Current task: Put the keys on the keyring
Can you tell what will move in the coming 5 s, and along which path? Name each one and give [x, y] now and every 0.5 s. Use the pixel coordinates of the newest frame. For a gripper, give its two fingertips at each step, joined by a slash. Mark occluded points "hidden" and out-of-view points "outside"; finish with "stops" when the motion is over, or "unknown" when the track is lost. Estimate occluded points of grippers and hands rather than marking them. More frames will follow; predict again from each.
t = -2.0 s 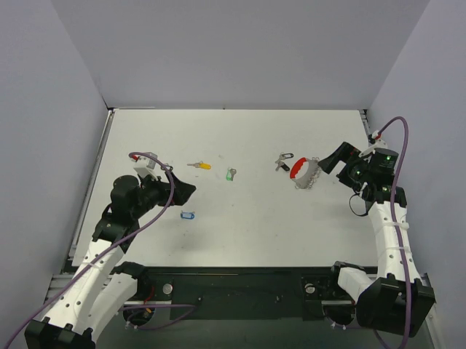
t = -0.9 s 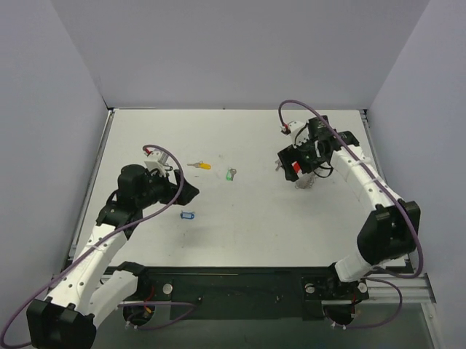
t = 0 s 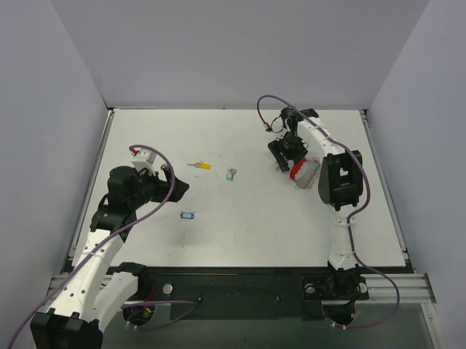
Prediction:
key with solid black tag: [282, 167] [282, 167] [282, 167] [282, 167] [280, 167] [289, 180] [321, 213] [326, 214] stops
robot's right gripper: [283, 171]/[294, 165] [283, 174]/[293, 168] [283, 172]/[292, 166] [284, 174]/[290, 170] [284, 173]/[288, 171] [291, 182]/[295, 180] [327, 219]/[331, 217] [324, 200]/[336, 195] [313, 171]/[321, 172] [318, 169]/[325, 170] [317, 171]/[322, 172]

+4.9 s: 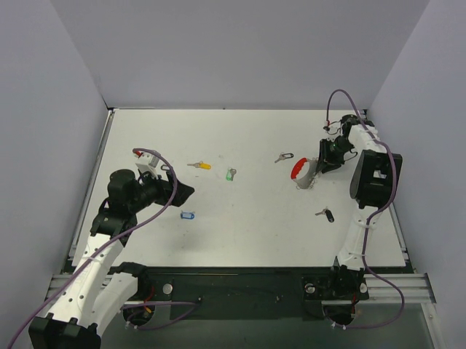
robot's right gripper: [317, 172]/[322, 172] [319, 171]/[324, 172] [317, 174]/[322, 175] [315, 177]/[319, 178] [315, 178]/[319, 179] [314, 179]/[317, 180] [313, 180]/[317, 181] [313, 181]/[315, 182] [310, 180]/[313, 181] stops

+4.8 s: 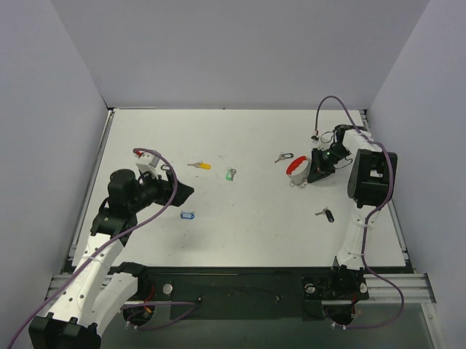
metal keyring holder with red handle: [299, 171] [303, 172] [276, 198] [263, 211] [257, 214] stops
robot's left gripper: [175, 185]/[193, 189] [176, 184]/[193, 189] [179, 182]/[194, 191] [179, 180]/[194, 189] [179, 180]/[194, 189] [179, 180]/[194, 189] [179, 186]/[194, 191] [179, 187]/[194, 192] [210, 207]/[225, 214] [226, 208]/[242, 215] [222, 194]/[241, 199]
robot's right gripper: [308, 182]/[310, 182] [311, 171]/[313, 171] [284, 191]/[285, 189] [268, 211]/[269, 209] [264, 212]/[265, 210] [275, 205]/[278, 201] [312, 195]/[318, 192] [320, 202]/[326, 201] [303, 207]/[309, 204] [297, 212]/[302, 208] [295, 216]/[299, 211]

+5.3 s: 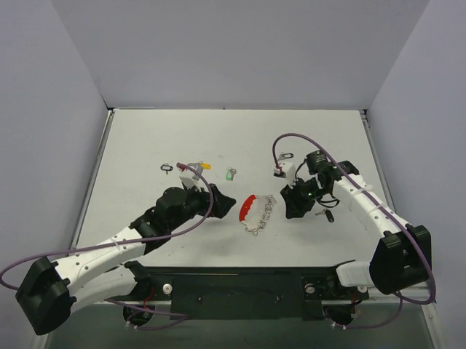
robot's left gripper: [217, 196]/[235, 200] [205, 198]/[222, 202] [208, 201]/[224, 205] [205, 212]/[220, 215] [205, 216]/[221, 217] [204, 217]/[219, 219] [205, 219]/[220, 220] [205, 219]/[220, 220] [206, 218]/[221, 220] [207, 220]/[223, 222] [241, 206]/[258, 212]
robot's right gripper: [287, 216]/[291, 210] [281, 205]/[286, 199] [276, 209]/[282, 203] [272, 212]/[276, 209] [266, 219]/[269, 215] [267, 220]/[270, 216] [271, 212]/[275, 209] [268, 212]/[271, 210] [268, 211]/[271, 210] [272, 207]/[276, 205] [301, 190]/[305, 188]

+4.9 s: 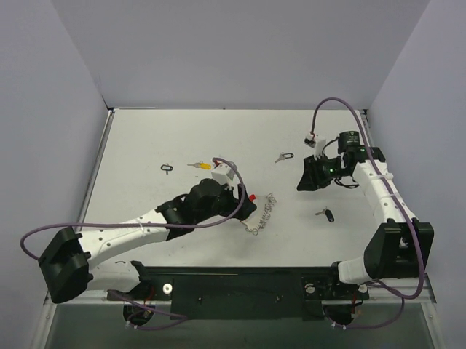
key with solid black tag: [326, 214] [326, 214] [326, 214] [326, 214] [326, 214] [326, 214] [326, 214] [326, 214] [325, 214] [305, 205] [292, 235]
robot's left gripper: [238, 202]/[255, 207] [243, 212]/[259, 218] [255, 212]/[267, 215] [239, 206]/[255, 211] [230, 213]/[246, 219] [230, 213]/[246, 219] [231, 213]/[247, 218] [231, 213]/[246, 219] [231, 214]/[246, 219] [245, 217]/[254, 228] [262, 222]/[268, 237]
robot's right gripper: [297, 189]/[301, 187] [310, 197]/[314, 195] [313, 197]/[318, 195] [329, 204]/[335, 204] [328, 208]/[333, 207] [327, 208]/[331, 207] [327, 209]/[330, 209] [327, 209]/[330, 208] [327, 209]/[329, 209] [306, 202]/[308, 201] [292, 231]/[292, 229]

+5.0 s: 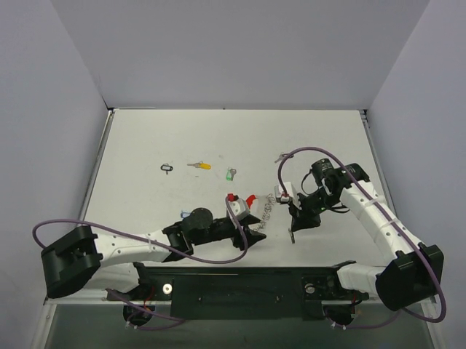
key with solid black tag: [292, 235] [291, 236] [291, 237] [291, 237] [291, 237] [290, 237] [287, 237] [281, 238] [282, 239] stops
robot's left gripper: [260, 221]/[266, 235] [279, 223]/[284, 236] [285, 227]/[289, 236] [287, 231]/[289, 235] [289, 234]/[289, 234] [290, 233]/[290, 235] [284, 236]/[284, 236] stops
robot's right gripper: [292, 230]/[292, 228] [292, 234]/[291, 232] [291, 234]/[291, 232] [291, 235]/[291, 233] [291, 235]/[291, 233] [291, 235]/[290, 233] [294, 238]/[292, 229] [294, 245]/[289, 233] [290, 243]/[287, 236] [288, 240]/[285, 234] [285, 239]/[284, 234]

